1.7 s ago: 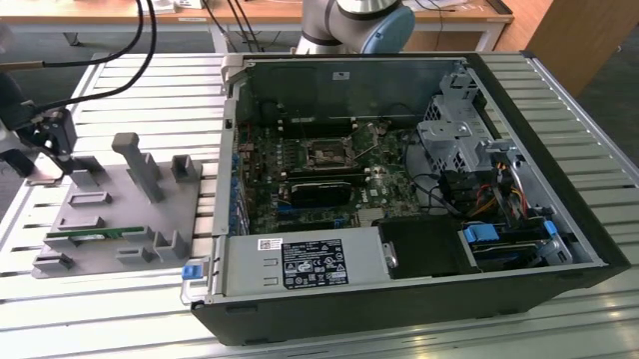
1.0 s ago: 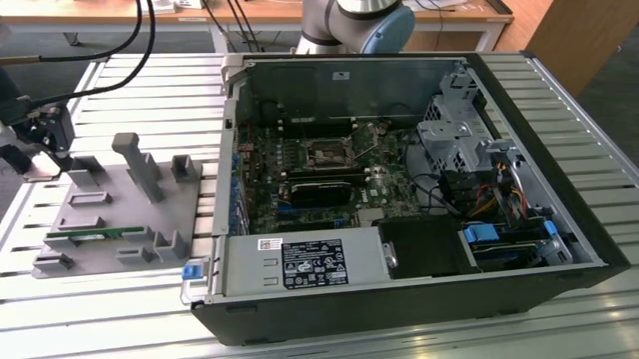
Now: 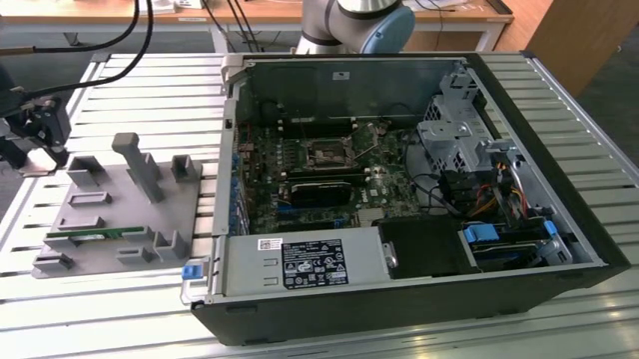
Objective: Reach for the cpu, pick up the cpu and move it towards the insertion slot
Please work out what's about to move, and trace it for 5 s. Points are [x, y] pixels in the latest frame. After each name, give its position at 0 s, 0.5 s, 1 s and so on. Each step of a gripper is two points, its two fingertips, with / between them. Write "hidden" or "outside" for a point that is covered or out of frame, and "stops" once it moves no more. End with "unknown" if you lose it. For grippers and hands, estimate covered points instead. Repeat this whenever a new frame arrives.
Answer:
square silver CPU: [39, 162] [37, 159] [34, 157] [32, 156] [30, 154] [27, 151] [25, 149] [23, 147] stops
gripper: [65, 158]/[29, 160] [63, 156]/[27, 158] [61, 154]/[25, 156] [60, 152]/[23, 154] [58, 150]/[21, 152] [56, 147]/[18, 149] [55, 145]/[17, 147] [53, 143]/[15, 145] stops

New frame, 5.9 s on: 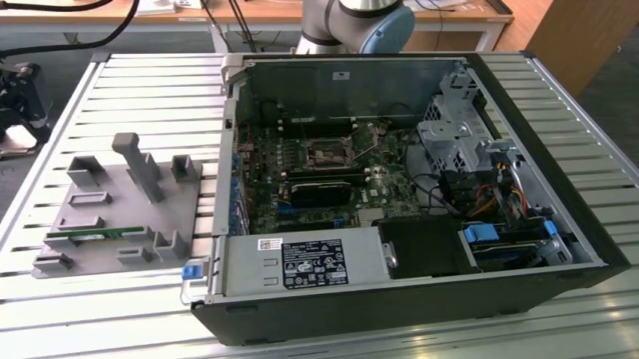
square silver CPU: [17, 141] [15, 137] [12, 134] [9, 131] [6, 126] [3, 121] [1, 116] [0, 110] [0, 105] [0, 102] hidden
gripper: [47, 136]/[8, 138] [45, 133]/[5, 135] [42, 130]/[2, 132] [40, 127]/outside [37, 123]/outside [32, 117]/outside [27, 112]/outside [23, 106]/outside [18, 100]/outside [12, 92]/outside [4, 83]/outside

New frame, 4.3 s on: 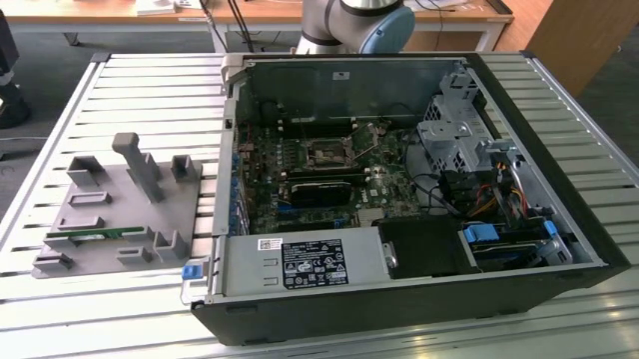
square silver CPU: [0, 102] hidden hidden hidden hidden hidden hidden [3, 82] [9, 82] [16, 82] [24, 82]
gripper: [15, 96]/outside [7, 87]/outside [2, 79]/outside [5, 78]/outside [13, 78]/outside [18, 78]/outside [22, 78]/outside [30, 78]/outside [40, 78]/outside [48, 78]/[2, 79] [56, 77]/[11, 79]

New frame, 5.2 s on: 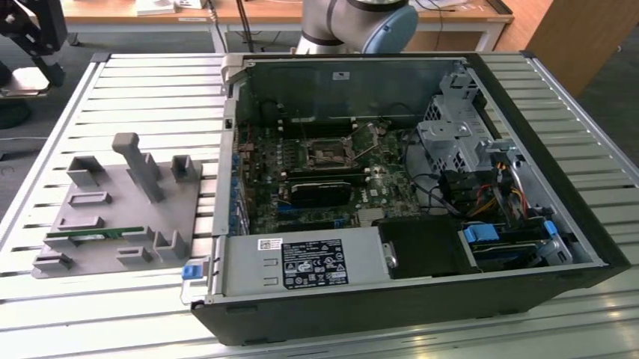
square silver CPU: [28, 82] [38, 82] [48, 82] [60, 82] [72, 81] [84, 81] [94, 81] [105, 81] [115, 81] [128, 80] [142, 80]
gripper: [60, 77]/[14, 79] [70, 77]/[25, 78] [80, 77]/[35, 78] [91, 77]/[47, 78] [102, 76]/[59, 78] [114, 76]/[71, 78] [123, 76]/[79, 77] [132, 76]/[89, 77] [141, 76]/[99, 77] [155, 75]/[113, 77] [169, 75]/[127, 76]

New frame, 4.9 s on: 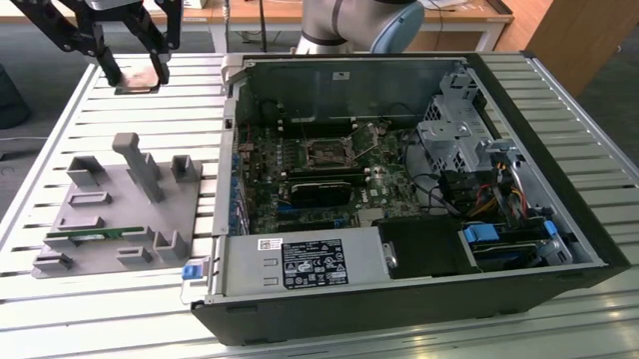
square silver CPU: [138, 80] [156, 79] [169, 79] [181, 78] [193, 78] [202, 77] [212, 77] [224, 77] [234, 76] [245, 75] [258, 75]
gripper: [166, 75]/[124, 76] [181, 75]/[140, 76] [196, 74]/[155, 76] [208, 74]/[168, 75] [219, 74]/[179, 75] [229, 73]/[190, 75] [238, 73]/[199, 74] [247, 73]/[208, 74] [257, 72]/[218, 73] [268, 72]/[230, 73] [280, 71]/[242, 72]

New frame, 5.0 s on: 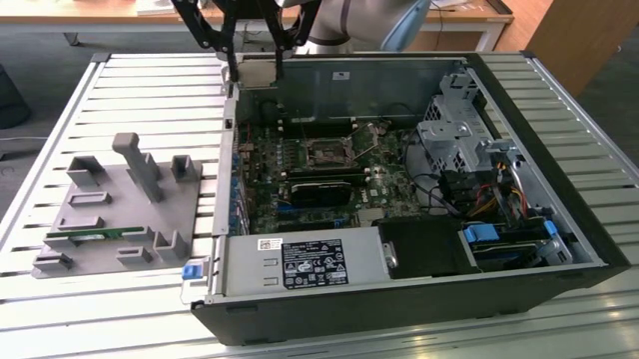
square silver CPU: [258, 75] [269, 74] [281, 73] [293, 72] [304, 70] [314, 68] [323, 65] [328, 63] [332, 60] [336, 58] [337, 55]
gripper: [280, 71]/[242, 72] [292, 71]/[254, 72] [304, 70]/[266, 71] [315, 69]/[278, 70] [326, 67]/[289, 68] [334, 65]/[298, 66] [342, 62]/[306, 64] [348, 60]/[314, 62] [352, 58]/[317, 59] [354, 56]/[320, 57] [355, 53]/[321, 54]

